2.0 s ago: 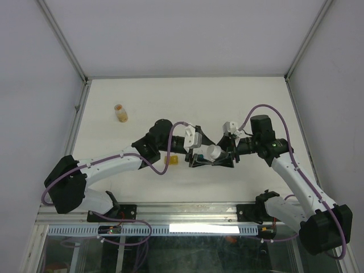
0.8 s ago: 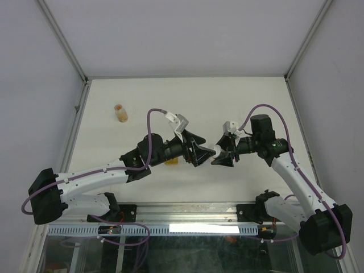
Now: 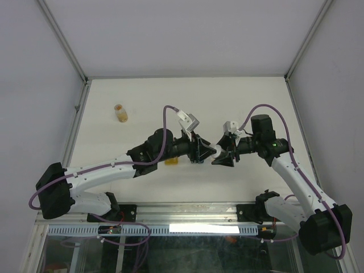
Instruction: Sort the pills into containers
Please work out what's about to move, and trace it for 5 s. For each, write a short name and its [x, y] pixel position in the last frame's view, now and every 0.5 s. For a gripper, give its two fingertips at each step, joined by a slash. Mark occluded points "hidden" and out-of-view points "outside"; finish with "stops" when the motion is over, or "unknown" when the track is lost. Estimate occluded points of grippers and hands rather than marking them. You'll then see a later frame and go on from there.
robot's left gripper: [212, 146]/[216, 151] [215, 147]/[214, 159] [202, 141]/[205, 165] [203, 142]/[213, 155] [209, 144]/[217, 152] [213, 147]/[216, 154] [215, 142]/[212, 165] [199, 140]/[203, 159] [206, 138]/[216, 149] [213, 146]/[217, 151] [216, 145]/[217, 162]

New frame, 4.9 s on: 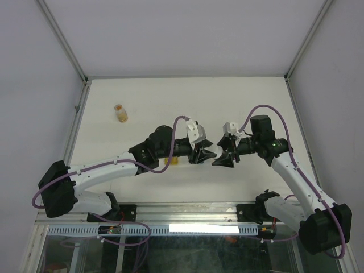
white pill bottle: [217, 152] [218, 152] [218, 152] [218, 152] [218, 152] [211, 149] [225, 135] [249, 124] [256, 130] [257, 134] [257, 134]
robot's left gripper: [215, 148]/[217, 155] [209, 141]/[214, 165] [210, 140]/[217, 154] [214, 143]/[220, 153] [216, 145]/[219, 152] [209, 142]/[212, 149] [213, 131]/[217, 136] [249, 112]/[254, 116] [257, 126]/[260, 131] [252, 121]/[261, 134] [222, 120]/[231, 137]
robot's right gripper: [211, 162]/[210, 151] [211, 162]/[210, 151] [211, 162]/[210, 151] [211, 161]/[210, 151] [211, 161]/[210, 150] [216, 160]/[217, 139] [243, 126]/[259, 115] [281, 109]/[301, 117] [279, 109]/[298, 117] [274, 111]/[293, 117] [260, 117]/[278, 116]

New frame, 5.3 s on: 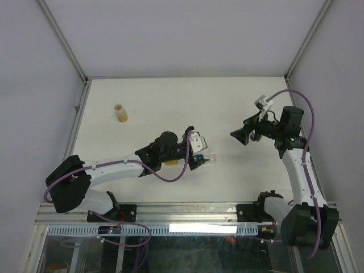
robot's left gripper: [202, 138]/[209, 158] [190, 147]/[195, 163] [190, 153]/[194, 166] [190, 157]/[193, 165] [191, 157]/[193, 164] [191, 158]/[193, 165] [191, 158]/[193, 165] [191, 158]/[193, 165] [192, 158]/[194, 166] [193, 147]/[198, 165] [165, 139]/[179, 152]
robot's right gripper: [232, 133]/[243, 121] [214, 145]/[220, 132] [214, 145]/[220, 138] [215, 144]/[217, 143] [214, 146]/[215, 145] [212, 151]/[212, 150] [213, 157]/[213, 157] [212, 153]/[212, 153] [212, 157]/[212, 157] [213, 163]/[214, 146] [206, 169]/[201, 151]

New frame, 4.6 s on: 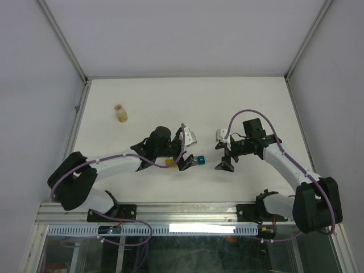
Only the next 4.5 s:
multicolored pill organizer strip: [192, 162] [192, 162] [192, 162] [192, 159] [211, 141] [226, 129] stops
robot's left gripper: [191, 145]/[197, 163] [161, 139]/[176, 150] [157, 140]/[172, 148] [157, 141]/[172, 149] [157, 141]/[172, 149] [158, 142]/[173, 150] [161, 127]/[176, 134] [159, 103]/[174, 115] [154, 102]/[169, 116] [152, 104]/[167, 118]
robot's right gripper: [215, 167]/[214, 149] [204, 170]/[199, 152] [200, 169]/[198, 154] [200, 163]/[199, 156] [214, 145]/[217, 139] [226, 136]/[238, 129] [238, 109]/[258, 100] [254, 85]/[280, 77] [257, 87]/[283, 81] [256, 88]/[283, 81]

